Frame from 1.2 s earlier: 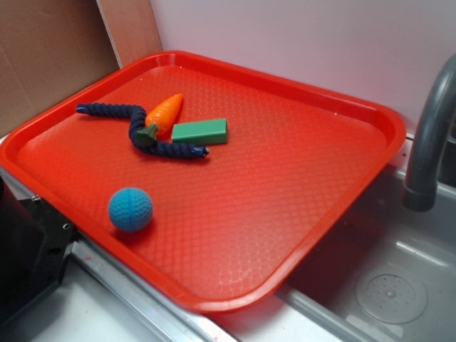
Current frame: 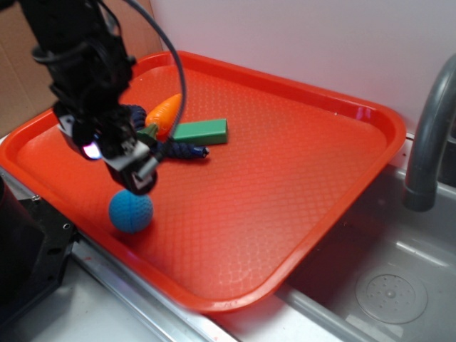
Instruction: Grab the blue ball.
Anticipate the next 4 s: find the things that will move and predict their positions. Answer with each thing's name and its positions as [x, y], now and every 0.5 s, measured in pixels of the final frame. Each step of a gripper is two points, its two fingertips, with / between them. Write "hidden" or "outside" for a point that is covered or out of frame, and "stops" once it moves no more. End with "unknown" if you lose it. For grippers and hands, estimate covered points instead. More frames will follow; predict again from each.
blue ball: [130, 210] [130, 214] [129, 217] [128, 220] [122, 217] [117, 216] [108, 201] [86, 142] [56, 57]
robot's right gripper: [106, 161]/[141, 187] [134, 201]/[168, 229] [133, 214]/[150, 228] [129, 211]/[147, 226] [118, 208]/[154, 236] [110, 219]/[145, 248] [111, 222]/[137, 244] [94, 156]/[112, 171] [46, 14]/[67, 21]

